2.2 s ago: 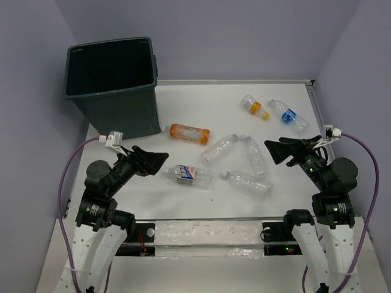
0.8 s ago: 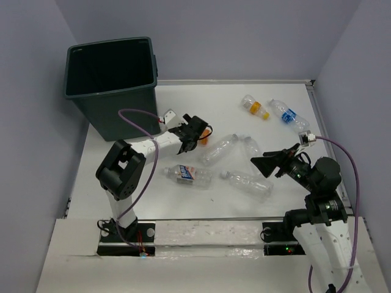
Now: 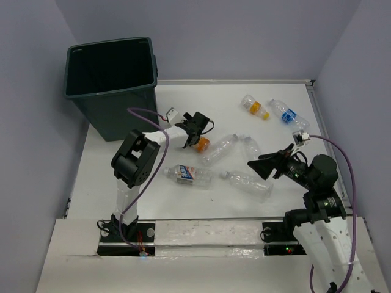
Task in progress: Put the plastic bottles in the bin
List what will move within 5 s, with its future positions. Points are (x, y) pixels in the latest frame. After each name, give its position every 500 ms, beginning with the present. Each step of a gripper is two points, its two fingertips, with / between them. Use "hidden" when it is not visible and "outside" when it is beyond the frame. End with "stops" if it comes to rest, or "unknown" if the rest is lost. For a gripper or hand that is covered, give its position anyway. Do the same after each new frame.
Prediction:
orange-label bottle: (189, 136) (181, 94) (171, 48) (123, 55) (141, 80) (144, 84) stops
clear bottle with blue, white and orange label: (189, 175) (189, 175) (189, 175) (189, 175) (189, 175) (188, 175) (176, 127) (145, 68) (137, 57) hidden hidden
robot's left gripper: (183, 139)/(194, 127) (189, 116)/(199, 108) (162, 48)/(176, 39) (90, 41)/(109, 23) (102, 70)/(120, 57) (111, 132)/(131, 127) (110, 149)/(130, 142) (148, 162)/(162, 157) (176, 176)/(189, 174) (188, 167)/(206, 167) (212, 146)/(231, 153)
robot's right gripper: (247, 162)/(257, 156) (246, 161)/(255, 157) (241, 159)/(249, 155) (207, 172)/(217, 165) (181, 176)/(191, 158) (179, 179)/(183, 165) (169, 148)/(176, 136) (129, 38)/(144, 26) (132, 51)/(143, 44) (136, 63)/(154, 48) (237, 111)/(257, 106)

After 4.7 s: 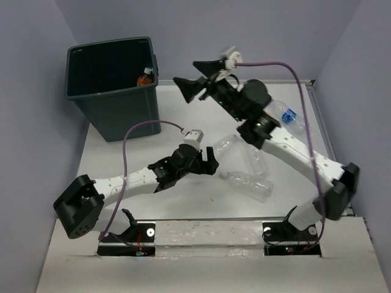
clear unlabelled bottle: (219, 150) (219, 150) (219, 150) (187, 101) (150, 51) (119, 54) hidden hidden hidden hidden hidden
clear unlabelled bottle: (255, 156) (255, 156) (255, 156) (255, 156) (256, 156) (258, 155) (257, 133) (203, 87) (145, 49) (136, 69) hidden
robot's left gripper: (200, 159)/(218, 163) (219, 139)/(237, 148) (213, 141)/(227, 149) (207, 111)/(222, 116) (140, 44)/(158, 41) (97, 46)/(118, 35) (95, 38)/(118, 26) (133, 116)/(149, 113) (155, 161)/(168, 159) (170, 173)/(182, 171) (207, 169)/(223, 180)
robot's right gripper: (175, 75)/(194, 61) (246, 129)/(265, 128) (253, 138)/(273, 141) (249, 146)/(267, 147) (245, 144)/(261, 144) (249, 145)/(260, 144) (250, 122)/(263, 121) (193, 66)/(207, 60) (132, 36)/(145, 27) (124, 59)/(143, 47) (173, 57)/(195, 41)

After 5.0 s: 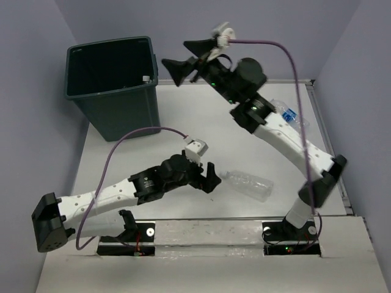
clear unlabelled bottle: (248, 183) (248, 183) (248, 183) (234, 154) (178, 83) (110, 27) hidden hidden hidden hidden hidden
small yellow-capped bottle: hidden hidden (255, 107) (255, 107) (255, 107) (255, 107) (255, 107) (255, 107) (254, 109) (256, 113) (257, 121)
robot's left gripper: (203, 169)/(220, 179) (247, 164)/(257, 184) (257, 176)/(260, 197) (245, 167)/(248, 176) (179, 61)/(191, 68) (94, 12)/(107, 7) (94, 45)/(116, 32) (144, 125)/(161, 129) (147, 153)/(165, 157) stops
robot's right gripper: (163, 57)/(184, 41) (258, 104)/(278, 97) (287, 115)/(308, 109) (288, 119)/(309, 112) (282, 124)/(301, 112) (242, 121)/(259, 111) (234, 112)/(254, 106) (242, 99)/(259, 92) (239, 107)/(252, 99) (239, 113)/(254, 105) (241, 103)/(257, 94)

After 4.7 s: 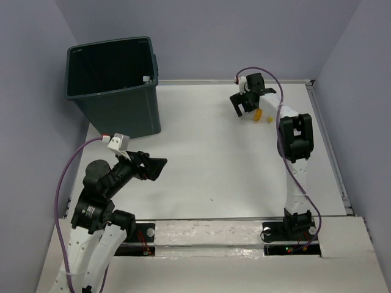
small yellow-capped bottle: (257, 114) (257, 125) (257, 137) (257, 142) (244, 133) (236, 127) (235, 128) (234, 129) (235, 130) (220, 114) (170, 72)
robot's left gripper: (149, 154)/(166, 159) (149, 154)/(166, 159) (152, 154)/(168, 159) (154, 157)/(169, 164) (154, 158)/(169, 166) (154, 157)/(170, 166) (154, 157)/(170, 166) (154, 157)/(170, 166) (154, 157)/(169, 166) (152, 156)/(168, 164) (147, 152)/(165, 156)
robot's right gripper: (238, 113)/(254, 106) (247, 106)/(261, 96) (251, 128)/(261, 118) (262, 126)/(282, 128) (250, 134)/(266, 143) (236, 119)/(253, 124) (234, 124)/(252, 129) (227, 122)/(245, 119) (227, 131)/(239, 120) (218, 121)/(226, 115) (147, 39)/(156, 30)

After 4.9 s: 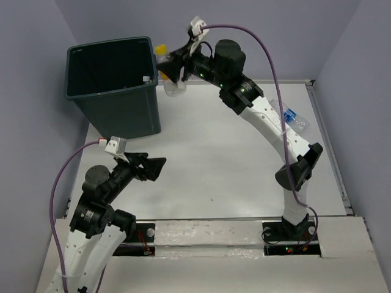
blue-label bottle: (290, 116) (290, 116) (290, 116) (290, 116) (290, 116) (278, 111) (249, 106) (219, 140) (197, 107) (172, 62) (122, 64)
robot's left gripper: (148, 153)/(165, 157) (148, 152)/(165, 156) (148, 152)/(165, 156) (147, 153)/(164, 160) (147, 155)/(163, 162) (147, 155)/(163, 162) (163, 146)/(178, 147) (188, 131)/(201, 130) (209, 133)/(220, 133) (162, 51)/(177, 47) (58, 19)/(81, 2)
robot's right gripper: (159, 62)/(168, 53) (134, 50)/(143, 44) (133, 53)/(153, 41) (272, 62)/(294, 61) (282, 104)/(300, 99) (278, 120)/(288, 118) (231, 110)/(239, 107) (207, 151)/(212, 145) (208, 159)/(212, 153) (219, 166)/(223, 150) (223, 174)/(227, 159)

